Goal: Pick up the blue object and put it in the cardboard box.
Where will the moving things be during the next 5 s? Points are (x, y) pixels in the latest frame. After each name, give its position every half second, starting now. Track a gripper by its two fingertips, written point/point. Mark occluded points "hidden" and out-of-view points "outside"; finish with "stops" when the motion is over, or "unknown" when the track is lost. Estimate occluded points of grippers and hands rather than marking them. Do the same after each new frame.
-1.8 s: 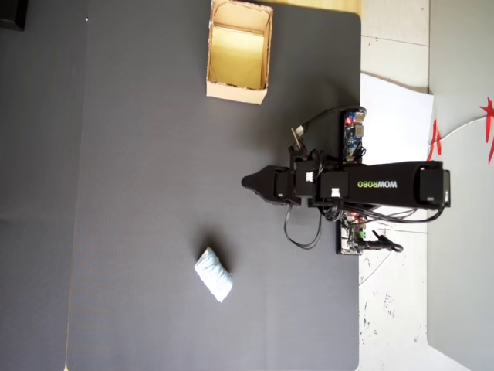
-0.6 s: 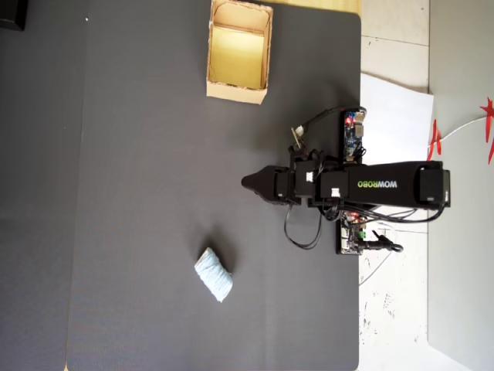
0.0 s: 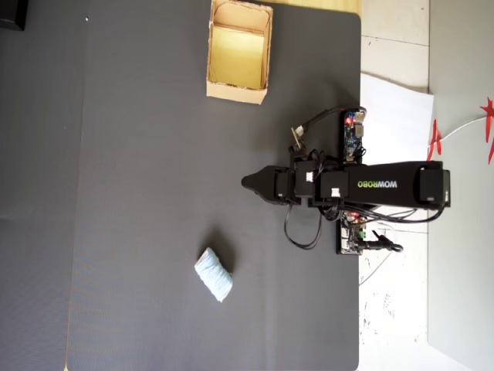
black robot gripper: (242, 182)/(248, 184) (242, 182)/(248, 184) (242, 182)/(248, 184) (242, 182)/(248, 184) (242, 193)/(247, 195) (246, 223)/(251, 223) (252, 247)/(257, 245) (236, 267)/(248, 260) (212, 286)/(233, 273) (207, 287)/(227, 273) (204, 286)/(223, 272)

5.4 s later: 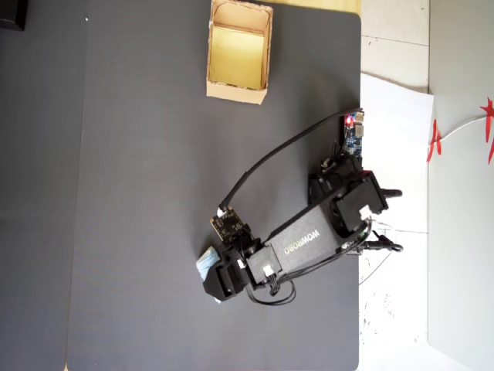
light blue yarn spool: (215, 274) (214, 246) (213, 217) (212, 188) (219, 137) (233, 85) (241, 56) (235, 59) (230, 63) stops
black robot gripper: (207, 283)/(222, 273) (206, 252)/(221, 246) (204, 221)/(219, 218) (203, 190)/(217, 191) (211, 134)/(223, 142) (225, 78)/(234, 93) (233, 58)/(241, 78) (225, 92)/(235, 111) (218, 127)/(229, 145) (225, 149)/(234, 162) (235, 168)/(242, 175)

